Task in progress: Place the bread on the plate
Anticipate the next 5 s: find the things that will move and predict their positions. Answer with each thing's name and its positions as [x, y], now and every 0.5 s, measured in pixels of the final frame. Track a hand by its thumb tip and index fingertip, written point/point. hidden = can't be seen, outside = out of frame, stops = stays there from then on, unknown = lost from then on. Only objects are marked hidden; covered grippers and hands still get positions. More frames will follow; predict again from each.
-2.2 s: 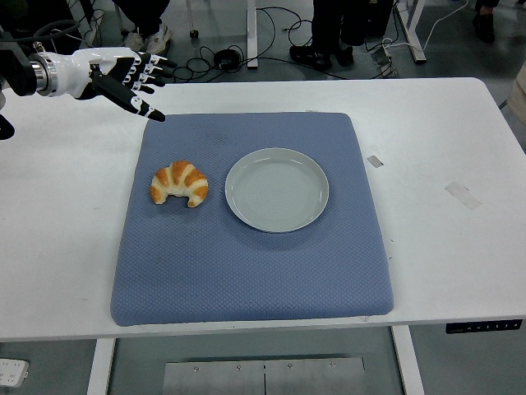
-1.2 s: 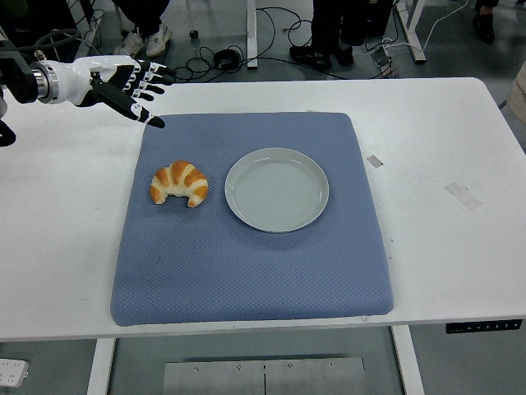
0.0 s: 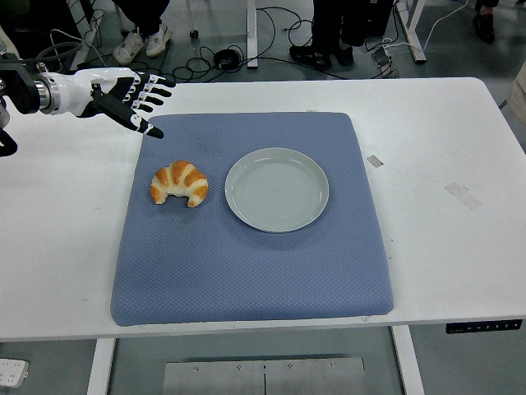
black and white robot hand: [162, 136]/[174, 85] [165, 135]/[179, 84] [171, 144]/[192, 89] [172, 144]/[196, 89] [167, 170]/[196, 118] [177, 186]/[206, 138] [192, 197]/[219, 152] [188, 196]/[215, 151] [186, 202]/[207, 161] [184, 195]/[202, 173] [185, 186]/[200, 170]

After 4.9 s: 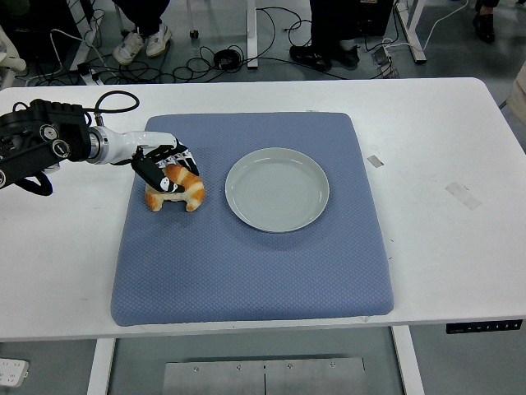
croissant bread: [175, 187] [186, 163] [225, 166] [249, 170] [256, 172] [256, 176] [261, 183] stops
black and white robot hand: [183, 190]/[198, 174] [195, 167]/[209, 151] [232, 171]/[249, 154] [256, 175]/[272, 158] [263, 177]/[279, 158] [260, 178]/[278, 153] [255, 172]/[273, 137] [236, 149]/[248, 97] [211, 127]/[218, 75] [195, 112]/[196, 62] [152, 97]/[148, 47]

